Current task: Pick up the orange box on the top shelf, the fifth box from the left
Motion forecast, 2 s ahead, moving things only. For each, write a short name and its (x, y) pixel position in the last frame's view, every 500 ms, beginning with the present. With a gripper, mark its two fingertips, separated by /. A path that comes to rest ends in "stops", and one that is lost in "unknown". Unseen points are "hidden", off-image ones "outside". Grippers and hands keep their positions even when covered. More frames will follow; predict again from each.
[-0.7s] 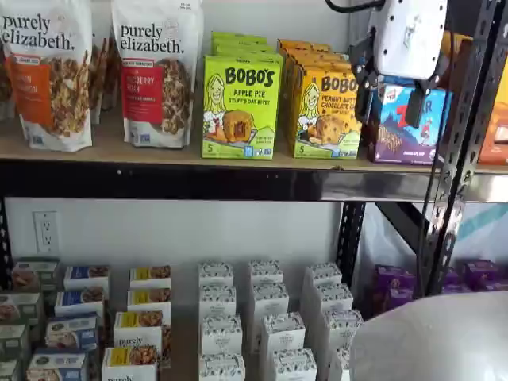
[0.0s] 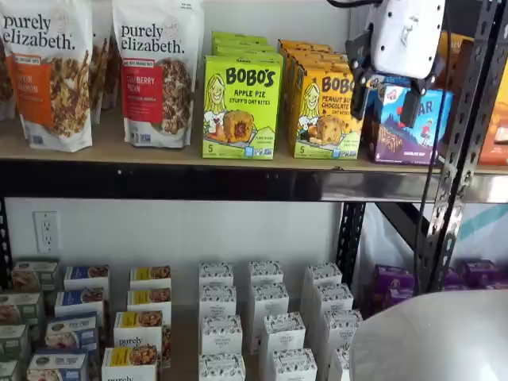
robot gripper: (357, 118)/(406, 125) (351, 110)/(399, 116) (344, 100)/(388, 108) (335, 91)/(376, 99) (331, 87)/(372, 92)

